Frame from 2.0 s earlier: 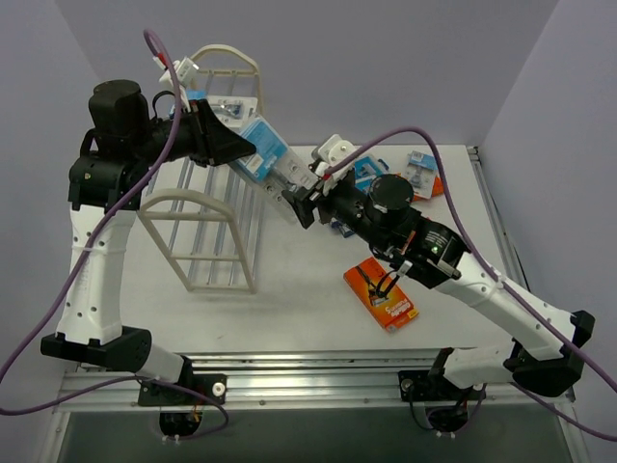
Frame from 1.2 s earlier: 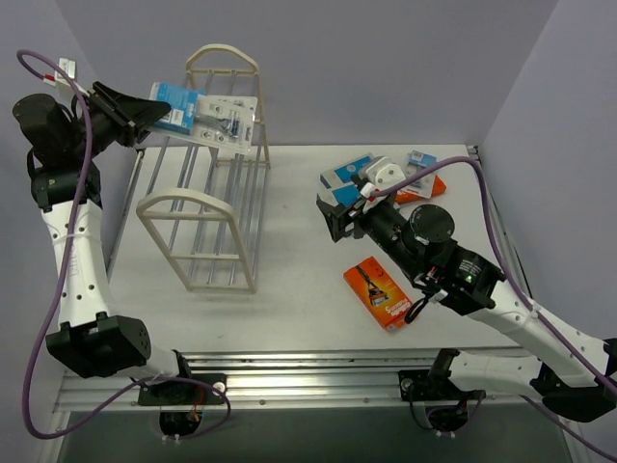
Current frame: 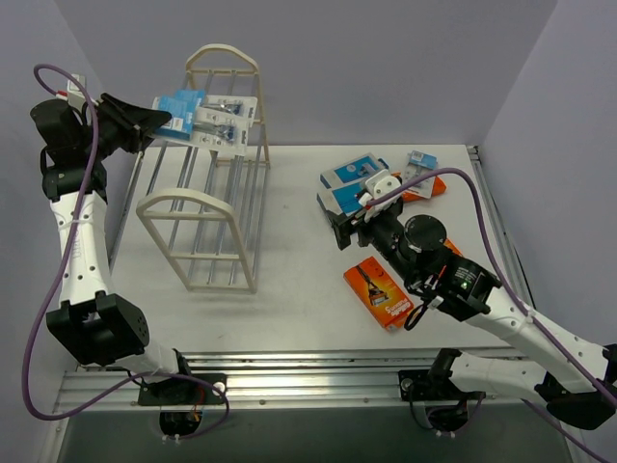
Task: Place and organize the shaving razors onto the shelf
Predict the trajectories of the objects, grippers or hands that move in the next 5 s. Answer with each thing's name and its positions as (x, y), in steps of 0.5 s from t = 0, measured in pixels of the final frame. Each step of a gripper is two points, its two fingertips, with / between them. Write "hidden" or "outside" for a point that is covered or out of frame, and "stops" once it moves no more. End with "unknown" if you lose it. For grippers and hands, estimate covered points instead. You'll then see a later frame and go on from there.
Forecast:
robot's left gripper: (167, 120)/(169, 113) (170, 122)/(171, 115) (167, 133)/(172, 116) (164, 130)/(169, 111) (161, 133)/(170, 111) (157, 136)/(168, 113) (106, 141)/(125, 116) (92, 173)/(130, 158) (114, 226)/(152, 212) (110, 244)/(151, 231) (102, 250)/(145, 235)
robot's right gripper: (328, 209)/(357, 189) (331, 210)/(361, 191) (338, 207)/(368, 189) (346, 210)/(375, 193) (344, 215)/(372, 197) (345, 218)/(373, 202) (350, 214)/(379, 201) (370, 196)/(398, 195) (394, 187)/(417, 194) (401, 157)/(421, 165) (408, 170)/(423, 176)

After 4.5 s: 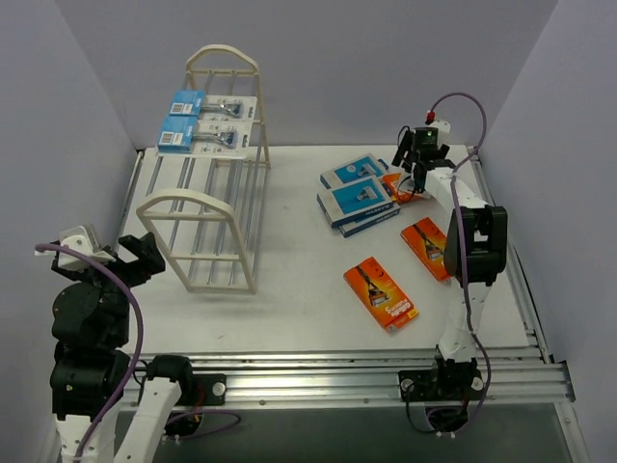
blue razor blister pack: (418, 174) (418, 174) (417, 177) (415, 193) (413, 211) (412, 219) (412, 220) (410, 218) (406, 211) (372, 188) (332, 177)
robot's left gripper: (110, 245)/(151, 232) (102, 250)/(145, 235) (101, 251)/(143, 235) (92, 244)/(132, 228) (118, 221)/(156, 213) (134, 223)/(172, 218) (138, 227)/(177, 222) (138, 226)/(177, 222) (132, 223)/(170, 219) (151, 188)/(186, 191) (185, 156)/(216, 160)
robot's right gripper: (402, 157)/(422, 165) (408, 170)/(422, 176) (411, 179)/(416, 181) (415, 175)/(415, 175) (392, 202)/(402, 205) (405, 218)/(415, 223) (402, 221)/(411, 225) (404, 219)/(405, 220) (405, 214)/(407, 215) (374, 191)/(376, 190) (338, 179)/(339, 178)

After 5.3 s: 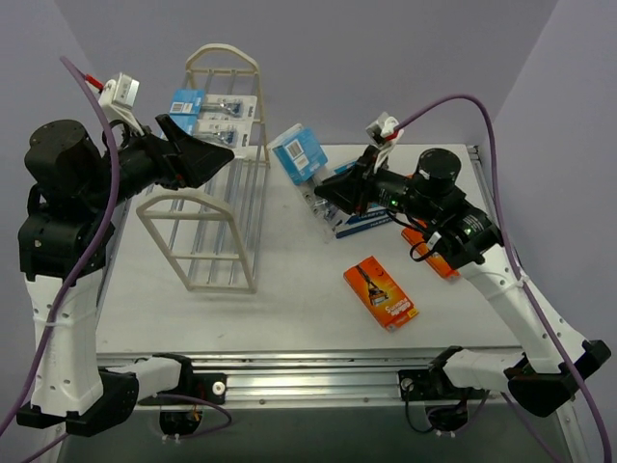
blue razor blister pack: (309, 181) (295, 194) (280, 206) (277, 195) (274, 184) (214, 164) (205, 153) (198, 156) stops
robot's left gripper: (205, 153)/(232, 154) (230, 156)/(252, 157) (245, 166)/(267, 167) (262, 174)/(272, 175) (256, 169)/(263, 169) (184, 153)/(190, 149) (178, 144)/(183, 138) (172, 149)/(176, 143) (169, 158)/(173, 152) (165, 156)/(168, 150) (165, 148)/(166, 142)
robot's right gripper: (315, 188)/(316, 186) (287, 213)/(288, 211) (284, 213)/(286, 210) (287, 204)/(288, 202) (289, 207)/(305, 190) (311, 210)/(333, 190) (317, 220)/(340, 201) (319, 221)/(342, 202) (319, 225)/(342, 206) stops

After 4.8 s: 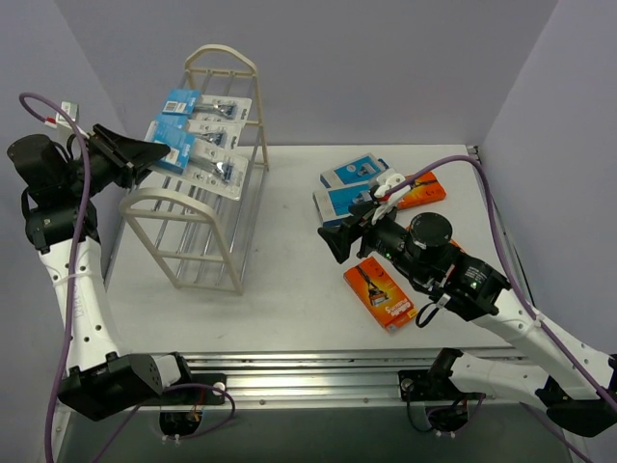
blue razor blister pack: (196, 160) (193, 157) (186, 152) (184, 154) (181, 154) (185, 156) (187, 157) stops
robot's left gripper: (166, 152)/(167, 146) (164, 148)/(165, 142) (155, 146)/(156, 140) (152, 148)/(153, 142) (149, 150)/(150, 144) (154, 153)/(156, 147) (155, 153)/(157, 148) (155, 153)/(157, 147) (157, 154)/(159, 148) stops
robot's right gripper: (319, 227)/(344, 208) (320, 228)/(344, 210) (304, 232)/(326, 213) (279, 233)/(297, 213) (242, 242)/(253, 219) (215, 245)/(225, 222) (208, 239)/(213, 230) (211, 234)/(213, 230) (227, 230)/(229, 226) (228, 241)/(238, 224) (241, 242)/(254, 221)

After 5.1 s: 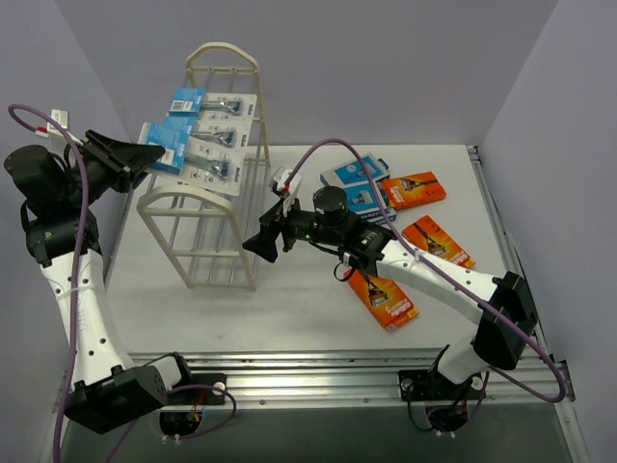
blue razor blister pack: (190, 159) (189, 161) (188, 164) (189, 167) stops
robot's left gripper: (160, 154)/(162, 147) (159, 157)/(160, 150) (156, 162)/(158, 154) (151, 168)/(155, 154) (149, 169)/(155, 153) (142, 171)/(152, 155) (124, 179)/(138, 158) (105, 197)/(133, 178) (125, 215)/(153, 201) (102, 156)/(119, 138) (114, 115)/(144, 93)
robot's right gripper: (243, 243)/(256, 222) (248, 243)/(261, 223) (253, 246)/(267, 227) (257, 246)/(271, 227) (259, 246)/(273, 227) (261, 248)/(275, 230) (268, 252)/(282, 234) (292, 255)/(309, 239) (313, 260)/(333, 248) (313, 256)/(334, 246) (313, 244)/(334, 235)

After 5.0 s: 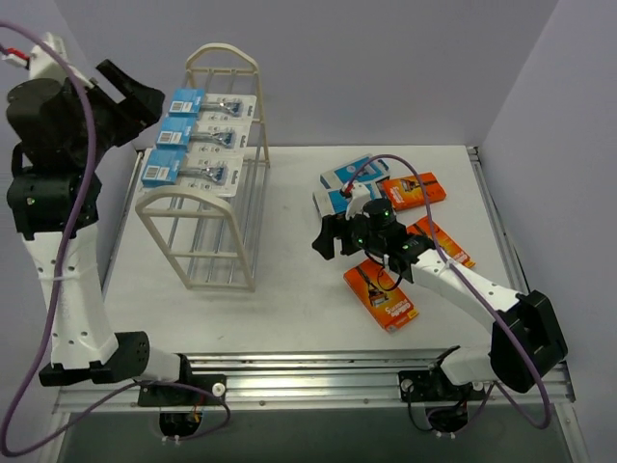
blue razor blister pack: (191, 172) (191, 172) (191, 172) (191, 172) (196, 169) (202, 167) stops
orange razor box: (381, 293) (381, 293) (381, 293) (381, 293) (381, 293) (381, 293) (380, 294) (379, 296) (378, 298) (370, 295) (357, 284)
robot's left gripper: (128, 113)/(160, 94) (67, 199)/(114, 177) (90, 254)/(129, 230) (106, 253)/(137, 228) (120, 245)/(147, 220) (134, 240)/(157, 216) (142, 245)/(159, 220) (148, 241)/(163, 218) stops
robot's right gripper: (314, 243)/(335, 234) (321, 245)/(343, 236) (323, 245)/(345, 235) (326, 245)/(348, 236) (329, 243)/(351, 235) (334, 240)/(356, 234) (363, 219)/(387, 221) (361, 262)/(384, 268) (358, 269)/(381, 273) (357, 271)/(372, 274) (330, 245)/(343, 245)

